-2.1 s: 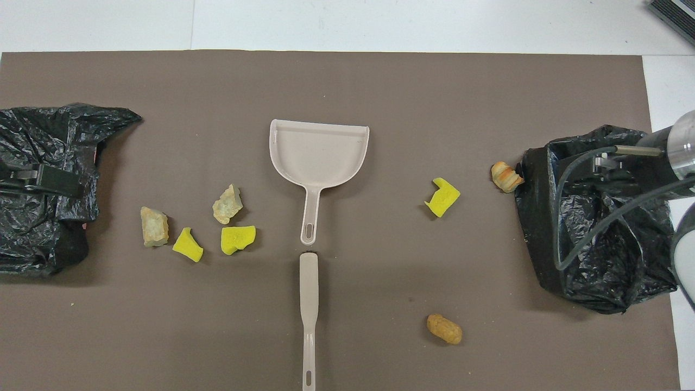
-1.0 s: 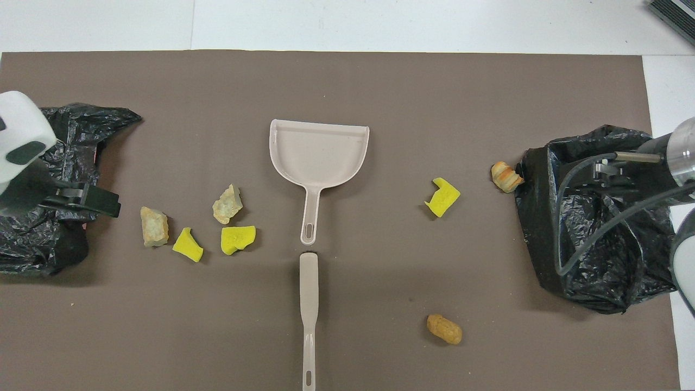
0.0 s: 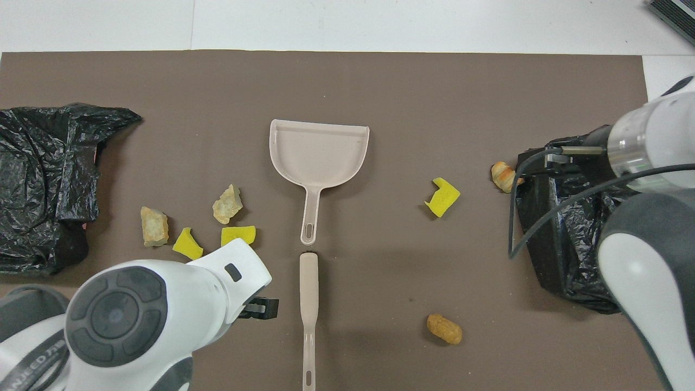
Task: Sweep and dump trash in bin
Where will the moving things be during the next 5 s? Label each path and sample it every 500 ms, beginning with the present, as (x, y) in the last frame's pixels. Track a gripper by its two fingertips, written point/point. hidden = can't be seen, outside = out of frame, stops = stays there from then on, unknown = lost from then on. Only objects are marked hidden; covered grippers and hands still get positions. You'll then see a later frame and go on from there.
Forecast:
beige dustpan: (318, 168) (318, 168) (318, 168) (314, 168) (310, 168) (306, 168) (304, 160) (301, 152) (318, 162) (342, 187) (345, 196)
beige hand brush: (308, 321) (308, 321) (308, 321) (308, 321) (308, 321) (307, 320) (291, 309) (274, 297) (218, 256) (153, 239) (122, 244)
robot's left gripper: (276, 314)/(225, 310) (307, 333)/(262, 328) (330, 356)/(289, 352) (324, 353)/(297, 350) (315, 350)/(303, 349) (312, 350)/(301, 349) (304, 343)/(292, 343) (276, 322)/(264, 322) (226, 285)/(213, 286) (171, 267)/(158, 270) (137, 281)/(125, 285)
robot's right gripper: (521, 171)/(468, 167) (397, 162)/(350, 161) (336, 171)/(294, 173) (332, 189)/(292, 192) (326, 205)/(293, 207) (315, 210)/(301, 211) (320, 205)/(307, 206) (343, 183)/(331, 191) (374, 180)/(367, 192) (391, 179)/(389, 193) (387, 182)/(389, 196)

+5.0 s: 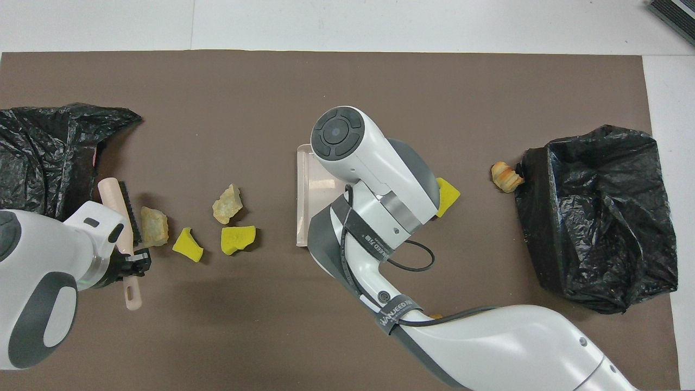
beige dustpan: (345, 195) (343, 209) (344, 211) (344, 212) (344, 212) (344, 212) (344, 211) (344, 210) (345, 209) (347, 201) (373, 178)
beige hand brush: (122, 243) (131, 273) (188, 259) (238, 253) (278, 256) (297, 254) (268, 251) (284, 251) (301, 256) (276, 260) (274, 273)
rectangular striped pastry piece: (154, 226) (154, 226) (196, 208) (244, 199) (286, 200) (315, 199) (309, 200) (315, 200) (321, 201) (320, 195) (347, 172)
pale irregular pastry piece: (227, 203) (227, 203) (242, 199) (268, 190) (301, 181) (327, 185) (327, 185) (328, 184) (329, 182) (334, 174) (366, 149)
small yellow sponge wedge: (188, 245) (188, 245) (218, 240) (257, 236) (296, 232) (316, 228) (295, 233) (306, 232) (323, 231) (314, 231) (334, 212)
yellow sponge chunk: (238, 239) (238, 239) (249, 235) (291, 228) (347, 217) (344, 217) (345, 217) (346, 216) (347, 215) (350, 210) (377, 193)
robot's left gripper: (137, 280)/(124, 284) (169, 300)/(157, 306) (213, 282)/(202, 287) (266, 276)/(255, 279) (308, 283)/(296, 286) (317, 281)/(306, 284) (282, 276)/(271, 279) (289, 276)/(278, 279) (329, 280)/(318, 283) (294, 286)/(283, 291) (287, 289)/(276, 294)
robot's right gripper: (388, 182)/(390, 196) (390, 191)/(392, 205) (390, 193)/(392, 206) (390, 192)/(392, 206) (390, 192)/(392, 206) (390, 192)/(392, 206) (390, 192)/(392, 205) (390, 191)/(392, 204) (390, 191)/(392, 204) (395, 188)/(396, 202) (411, 169)/(410, 184)

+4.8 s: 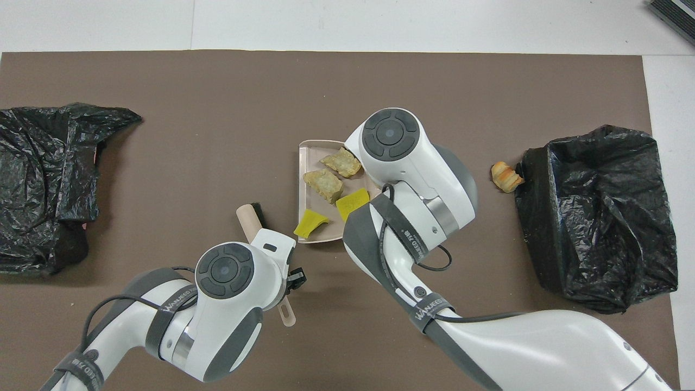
beige dustpan: (350, 191) (418, 154) (495, 132) (576, 149) (606, 175) (636, 202) (656, 218) (673, 218) (667, 208) (597, 178) (510, 141)
beige hand brush: (266, 265) (291, 288) (310, 309) (315, 324) (311, 324) stops
rectangular striped pastry piece: (323, 185) (395, 147) (473, 126) (550, 144) (580, 171) (610, 198) (575, 237) stops
pale irregular pastry piece: (341, 162) (415, 123) (495, 100) (571, 115) (598, 142) (625, 168) (570, 201) (571, 187) (571, 187) hidden hidden
small yellow sponge wedge: (311, 224) (379, 189) (458, 171) (544, 192) (578, 217) (612, 242) (609, 259) (611, 262) (612, 263) hidden hidden
yellow sponge chunk: (353, 203) (424, 174) (502, 157) (581, 173) (615, 196) (650, 219) (642, 232) (618, 229) (610, 227) stops
robot's left gripper: (286, 288)/(276, 293) (301, 304)/(290, 307) (328, 349)/(316, 352) (329, 340)/(306, 347) (319, 285)/(281, 305) (261, 232)/(219, 245) (181, 197)/(134, 202) (116, 196)/(63, 198) (88, 195)/(32, 198) stops
robot's right gripper: (400, 178)/(400, 193) (451, 148)/(449, 164) (572, 130)/(570, 147) (686, 160)/(684, 178) outside outside outside outside outside (682, 184)/(677, 203) (552, 176)/(539, 189)

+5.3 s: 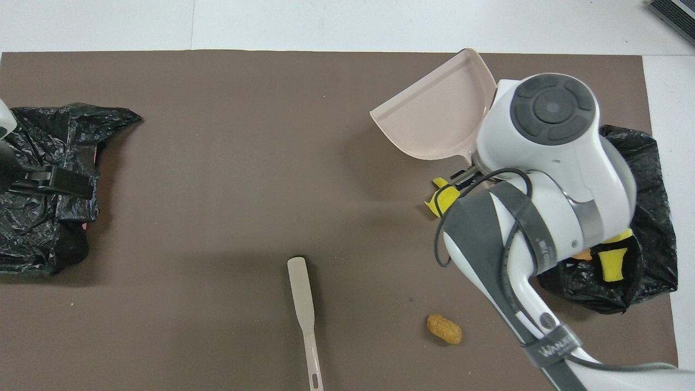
beige dustpan: (450, 115) (393, 103) (331, 133) (299, 154) stops
robot's left gripper: (86, 191)/(29, 189) (84, 189)/(26, 187) (82, 188)/(24, 187) (81, 188)/(23, 186) (81, 188)/(23, 186) (86, 188)/(29, 185) (139, 159)/(83, 155) (203, 142)/(155, 144) (279, 161)/(235, 161) (309, 202)/(270, 199) (297, 205)/(280, 204)
robot's right gripper: (481, 165)/(466, 174) (383, 160)/(368, 163) (321, 186)/(307, 186) (301, 197)/(287, 196) (301, 198)/(286, 197) (309, 186)/(282, 184) (313, 209)/(275, 209) (315, 287)/(276, 293) (337, 330)/(300, 337) (332, 349)/(297, 356) (326, 351)/(303, 356)

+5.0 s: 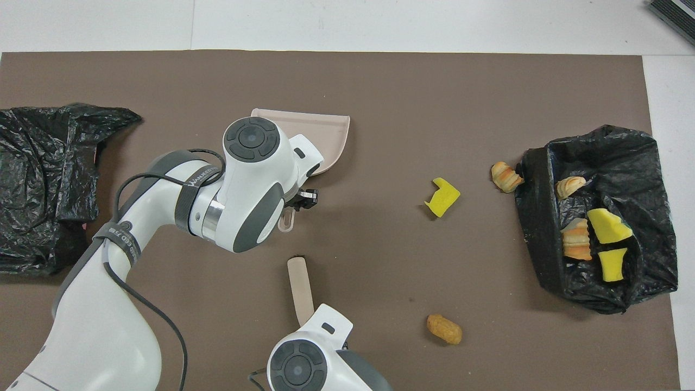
beige dustpan: (298, 159) (285, 147) (278, 145) (275, 163) (284, 192) (305, 218) (319, 218) (320, 216) (324, 222) stops
beige hand brush: (306, 324) (306, 324) (307, 319) (373, 283) (451, 237) (485, 206) (506, 203) hidden hidden hidden (467, 231)
notched yellow sponge piece: (442, 197) (442, 197) (442, 197) (442, 197) (442, 197) (442, 197) (442, 197) (417, 210) hidden (384, 216) (384, 216)
orange striped croissant piece: (506, 176) (506, 176) (506, 176) (506, 176) (506, 176) hidden hidden hidden hidden hidden (427, 204)
robot's left gripper: (298, 205)/(280, 204) (284, 195)/(270, 194) (252, 198)/(239, 193) (228, 205)/(218, 195) (225, 222)/(221, 209) (253, 243)/(251, 229) (264, 246)/(259, 234) (265, 248)/(260, 235) (270, 254)/(264, 241) stops
robot's right gripper: (326, 351)/(302, 356) (319, 352)/(308, 354) (323, 345)/(311, 346) (401, 318)/(388, 316) (478, 248)/(465, 248) (526, 222)/(513, 223) (530, 224)/(518, 226) (477, 242)/(466, 244) (415, 263)/(403, 265) (418, 251)/(405, 252) (475, 252)/(463, 252)

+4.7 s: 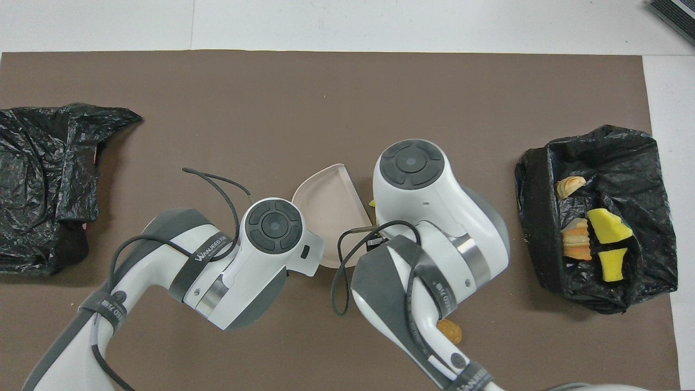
beige dustpan: (325, 222) (325, 222) (326, 224) (327, 227) (328, 240) (328, 245) (328, 248) (328, 251) (327, 253) stops
beige hand brush: hidden (467, 231) (414, 243) (378, 245) (410, 262) (432, 303) (457, 341) (473, 368) (460, 362) (442, 343) (406, 308)
notched yellow sponge piece: (384, 216) (384, 216) (354, 233) (335, 245) (333, 258) (332, 262) (331, 264) (330, 266) stops
orange striped croissant piece: hidden (427, 204) (363, 211) (324, 216) (326, 227) (326, 230) (326, 232) (327, 235) stops
brown oblong nugget: (444, 328) (444, 328) hidden hidden hidden hidden hidden (444, 328) (444, 327) (437, 318) (401, 286)
robot's right gripper: (447, 244)/(435, 244) (476, 257)/(465, 259) (414, 276)/(403, 279) (392, 269)/(381, 271) (421, 291)/(409, 290) (442, 356)/(429, 352) outside outside (446, 388)/(435, 380) (436, 377)/(426, 370) (398, 335)/(388, 330)

